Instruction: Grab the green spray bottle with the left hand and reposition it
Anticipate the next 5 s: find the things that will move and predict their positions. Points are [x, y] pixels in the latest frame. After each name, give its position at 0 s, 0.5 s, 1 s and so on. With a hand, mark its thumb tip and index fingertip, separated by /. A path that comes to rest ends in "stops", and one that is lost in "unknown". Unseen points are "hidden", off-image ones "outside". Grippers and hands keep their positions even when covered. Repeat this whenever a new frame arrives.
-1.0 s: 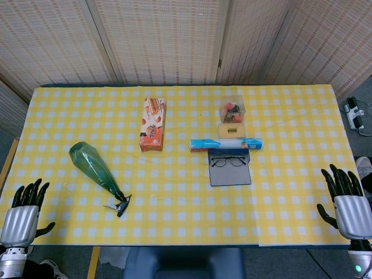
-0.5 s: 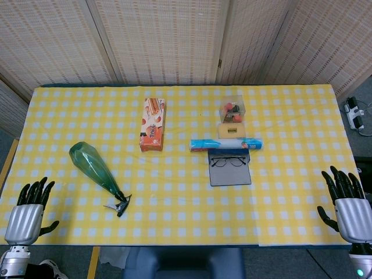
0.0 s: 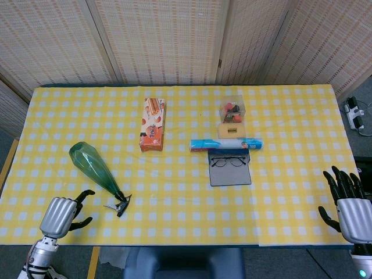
green spray bottle: [97, 174] [97, 174] [97, 174] [97, 174] [97, 174] [96, 173] [97, 172] [108, 167] [109, 160] [103, 163] [98, 167]
left robot hand: [91, 218]/[94, 193] [107, 203]/[113, 184] [112, 196]/[119, 178] [111, 195]/[118, 177] [112, 197]/[120, 180] [111, 195]/[119, 180] [113, 192]/[119, 178] [115, 187]/[119, 172] [101, 181]/[105, 161] [93, 178]/[96, 160] [91, 170]/[88, 157]
right robot hand: [320, 207]/[324, 171] [326, 205]/[333, 170] [331, 204]/[340, 168] [333, 204]/[344, 168] [333, 204]/[342, 168] [334, 203]/[344, 167] [334, 205]/[344, 168] [334, 205]/[343, 169] [332, 205]/[341, 169] stops

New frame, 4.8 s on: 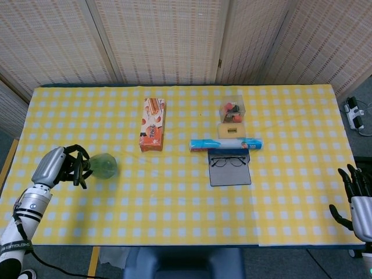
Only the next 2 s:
left robot hand: [91, 171]/[89, 158] [90, 167]/[87, 155] [89, 166]/[86, 155] [86, 164]/[85, 146] [75, 164]/[69, 137]

